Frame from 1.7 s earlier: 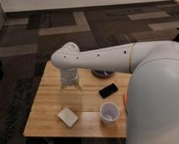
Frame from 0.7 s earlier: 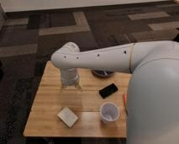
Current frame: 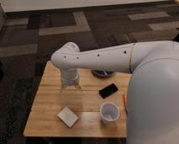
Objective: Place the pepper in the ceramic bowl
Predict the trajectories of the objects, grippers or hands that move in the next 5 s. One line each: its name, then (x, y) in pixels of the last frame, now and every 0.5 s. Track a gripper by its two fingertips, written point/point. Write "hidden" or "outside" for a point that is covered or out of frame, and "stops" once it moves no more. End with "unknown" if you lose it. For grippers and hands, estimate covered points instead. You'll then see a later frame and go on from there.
robot's right gripper: (64, 95)/(81, 93) (64, 95)/(81, 93) (63, 95)/(81, 93) (63, 95)/(81, 93) (63, 95)/(81, 93) (63, 95)/(81, 93) (63, 95)/(81, 93) (63, 95)/(81, 93) (63, 95)/(81, 93) (63, 95)/(81, 93) (69, 95)/(87, 94)

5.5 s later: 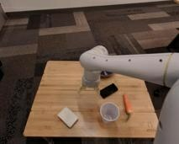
orange pepper: (128, 106) (128, 106) (128, 106) (128, 106) (128, 106) (128, 106) (128, 106) (127, 106) (127, 107) (126, 103) (125, 96)
robot's right gripper: (81, 95)/(98, 95) (97, 97)/(114, 97) (97, 97)/(114, 97) (107, 98)/(124, 98) (114, 101)/(130, 99) (119, 103)/(136, 101) (118, 102)/(134, 101) (117, 104)/(133, 103) (119, 104)/(129, 103) (122, 101)/(124, 101) (121, 94)/(122, 93)

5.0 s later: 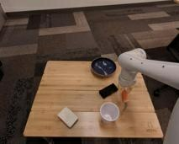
orange pepper: (125, 96) (124, 96) (128, 85) (130, 78) (127, 75) (126, 74) (124, 71) (116, 67) (109, 64) (105, 64) (104, 64)
robot's right gripper: (121, 94)/(122, 93) (121, 92)/(123, 92) (126, 83)/(128, 83) (124, 75)/(125, 75) (122, 74)/(123, 73) (122, 73)/(123, 72) (118, 70)/(119, 69) (112, 67)/(113, 67) (106, 65)/(107, 64) (102, 64)/(104, 62) (98, 68)/(107, 58)

